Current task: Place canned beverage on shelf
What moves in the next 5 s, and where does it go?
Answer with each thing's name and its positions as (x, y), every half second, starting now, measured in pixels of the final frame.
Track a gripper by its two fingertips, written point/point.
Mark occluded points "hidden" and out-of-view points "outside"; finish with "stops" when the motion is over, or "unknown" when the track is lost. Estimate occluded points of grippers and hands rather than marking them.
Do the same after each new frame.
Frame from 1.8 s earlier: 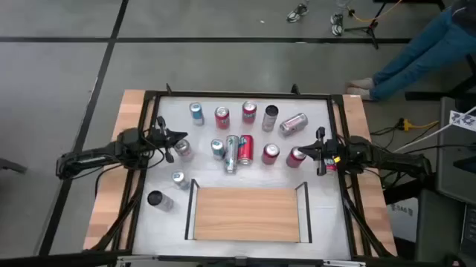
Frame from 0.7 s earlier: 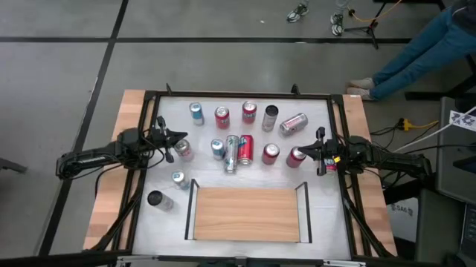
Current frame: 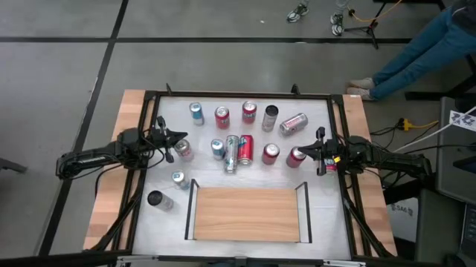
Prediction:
robot's left gripper: (188, 134)/(188, 134) (188, 133)/(188, 133) (186, 127)/(187, 130) (182, 119)/(187, 129) (181, 118)/(186, 129) (178, 113)/(183, 124) (178, 105)/(185, 114) (192, 92)/(203, 100) (192, 91)/(204, 98) (190, 98)/(202, 105) (192, 103)/(204, 110)

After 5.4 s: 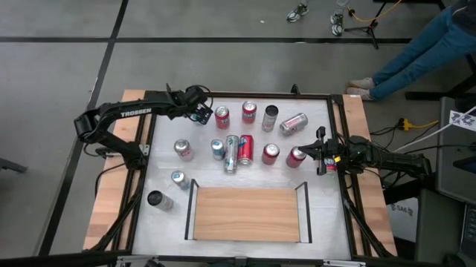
blue and silver can: (196, 113) (197, 113) (200, 113) (208, 114) (212, 126) (215, 137) (213, 156) (210, 178) (206, 187) stops
robot's left gripper: (191, 105)/(203, 112) (194, 107)/(202, 112) (196, 107)/(204, 112) (203, 102)/(210, 109) (206, 94)/(213, 103) (212, 119)/(217, 129) (209, 159)/(213, 170) (205, 171)/(207, 183) (204, 174)/(206, 186) stops

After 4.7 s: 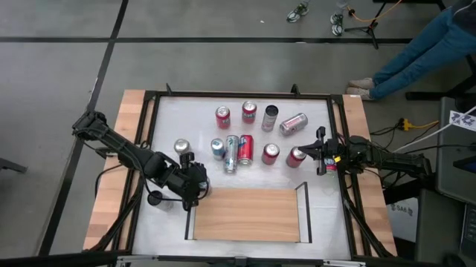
robot's left gripper: (204, 176)/(205, 188) (204, 177)/(205, 189) (204, 177)/(205, 189) (203, 178)/(204, 193) (203, 176)/(204, 193) (205, 176)/(206, 193) (190, 165)/(193, 182) (178, 166)/(180, 182) (176, 169)/(178, 184) (178, 169)/(180, 184) (180, 168)/(182, 183)

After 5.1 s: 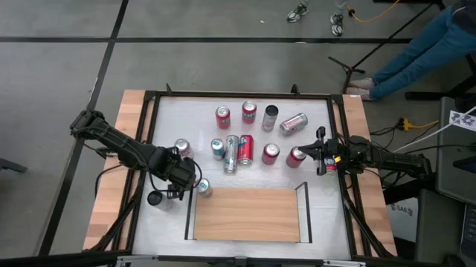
blue and silver can: hidden hidden hidden hidden (200, 156) (213, 184) (214, 212) hidden hidden hidden hidden
robot's left gripper: (180, 168)/(182, 183) (180, 170)/(181, 182) (177, 170)/(178, 180) (180, 155)/(183, 166) (192, 143)/(195, 154) (205, 171)/(207, 183) (206, 204)/(208, 217) (198, 216)/(201, 230) stops

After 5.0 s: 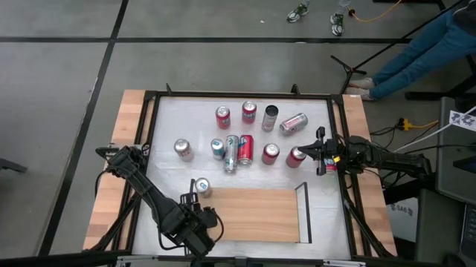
robot's left gripper: (198, 217)/(199, 231) (197, 216)/(199, 232) (198, 217)/(200, 233) (198, 217)/(201, 234) (198, 215)/(202, 236) (206, 210)/(211, 232) (226, 188)/(231, 208) (226, 141)/(235, 157) (221, 129)/(230, 144) (216, 135)/(225, 149) (215, 138)/(224, 152)

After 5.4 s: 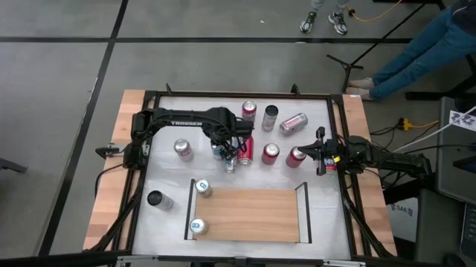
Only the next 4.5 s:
robot's left gripper: (213, 139)/(223, 152) (213, 139)/(223, 152) (213, 139)/(224, 152) (214, 141)/(222, 150) (215, 142)/(221, 150) (221, 143)/(226, 152) (224, 170)/(227, 182) (216, 191)/(218, 204) (212, 197)/(215, 210) (207, 197)/(210, 210)

